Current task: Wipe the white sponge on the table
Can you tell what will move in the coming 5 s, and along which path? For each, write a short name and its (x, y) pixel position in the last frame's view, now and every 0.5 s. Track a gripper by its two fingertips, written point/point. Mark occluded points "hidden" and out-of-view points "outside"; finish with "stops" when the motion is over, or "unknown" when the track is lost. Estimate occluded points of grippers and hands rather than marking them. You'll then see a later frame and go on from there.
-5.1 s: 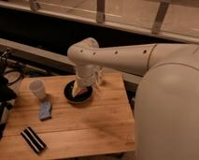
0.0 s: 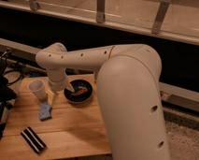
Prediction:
robot's right gripper: (53, 106)/(71, 93) (53, 107)/(69, 92) (45, 104)/(63, 90) (39, 102)/(57, 91) (40, 106)/(58, 92) (39, 107)/(57, 93) (39, 108)/(56, 94) (36, 110)/(53, 97) (34, 113)/(51, 99) (34, 115)/(51, 101) (35, 116)/(52, 103)

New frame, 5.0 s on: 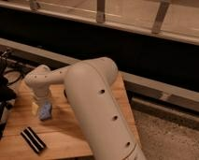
blue-gray sponge cloth: (45, 111) (46, 110) (47, 110) (48, 110) (49, 109) (50, 109) (51, 108) (52, 108) (53, 107) (54, 107) (55, 106)
robot's right gripper: (35, 116)/(52, 103) (34, 116)/(51, 102) (35, 117)/(51, 104) (37, 119)/(50, 108) (42, 115)/(46, 111) (43, 114)/(44, 113) (46, 115)/(47, 114) (48, 113)/(49, 112) (50, 111)/(51, 110) (51, 109)/(52, 108) (52, 108)/(53, 108)

